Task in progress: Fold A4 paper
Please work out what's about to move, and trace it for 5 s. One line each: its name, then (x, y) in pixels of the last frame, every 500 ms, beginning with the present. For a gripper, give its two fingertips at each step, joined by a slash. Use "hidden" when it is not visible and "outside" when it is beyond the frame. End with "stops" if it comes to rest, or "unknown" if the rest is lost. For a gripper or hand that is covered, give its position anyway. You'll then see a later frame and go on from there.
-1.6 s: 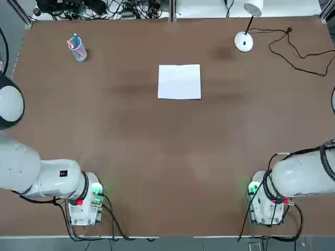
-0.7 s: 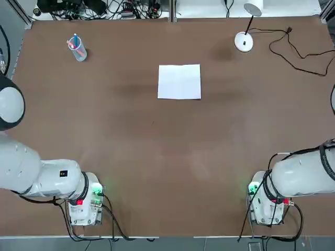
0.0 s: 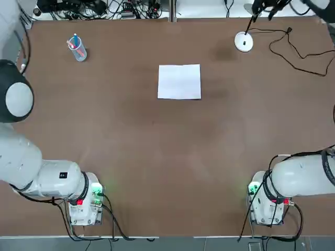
left gripper: (79, 15)/(89, 9) (112, 28)/(119, 22) (145, 42)/(149, 36) (157, 51)/(161, 46) (163, 61)/(165, 57) (163, 66)/(166, 63) (162, 71)/(164, 68) (162, 74)/(164, 72) stops
right gripper: (254, 22)/(270, 20) (243, 33)/(254, 32) (233, 45)/(239, 45) (227, 55)/(230, 56) (221, 61)/(222, 63) (216, 67)/(217, 70) (210, 71)/(211, 76) (205, 73)/(206, 79) (202, 74)/(204, 81) stops

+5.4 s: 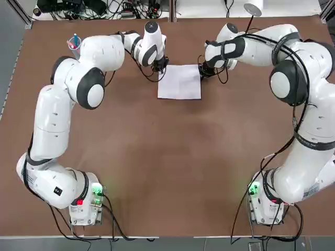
white A4 paper sheet: (180, 82) (180, 82) (179, 81) (179, 79) (178, 80) (175, 79) (175, 78) (173, 79) (171, 79) stops
right gripper: (199, 75)/(201, 81) (199, 75)/(200, 79) (198, 74)/(199, 78) (197, 72)/(198, 76) (196, 69)/(198, 73) (191, 70)/(193, 75) (190, 67)/(192, 71) (187, 66)/(187, 71) (181, 68)/(181, 72) (178, 70)/(178, 74) (177, 73)/(177, 76)

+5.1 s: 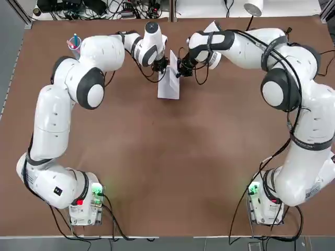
left gripper: (162, 74)/(164, 72) (161, 72)/(163, 70) (155, 65)/(159, 61) (147, 54)/(153, 47) (135, 48)/(146, 42) (128, 40)/(141, 32) (120, 37)/(132, 28) (102, 29)/(114, 23) (82, 20)/(94, 15) (65, 15)/(77, 10) (57, 14)/(69, 8)
right gripper: (177, 74)/(177, 77) (177, 77)/(177, 80) (176, 80)/(176, 83) (176, 82)/(176, 85) (175, 82)/(175, 85) (174, 87)/(174, 90) (175, 91)/(175, 94) (175, 90)/(174, 93) (175, 90)/(174, 93) (174, 88)/(174, 90) (175, 79)/(175, 82)

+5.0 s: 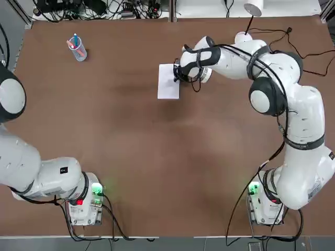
right gripper: (175, 79)/(175, 82) (175, 75)/(175, 77) (176, 71)/(176, 73) (176, 68)/(176, 71) (177, 65)/(177, 67) (177, 61)/(178, 64) (181, 53)/(185, 52) (201, 39)/(210, 39) (236, 25)/(250, 25) (263, 14)/(281, 14) (282, 4)/(302, 6)

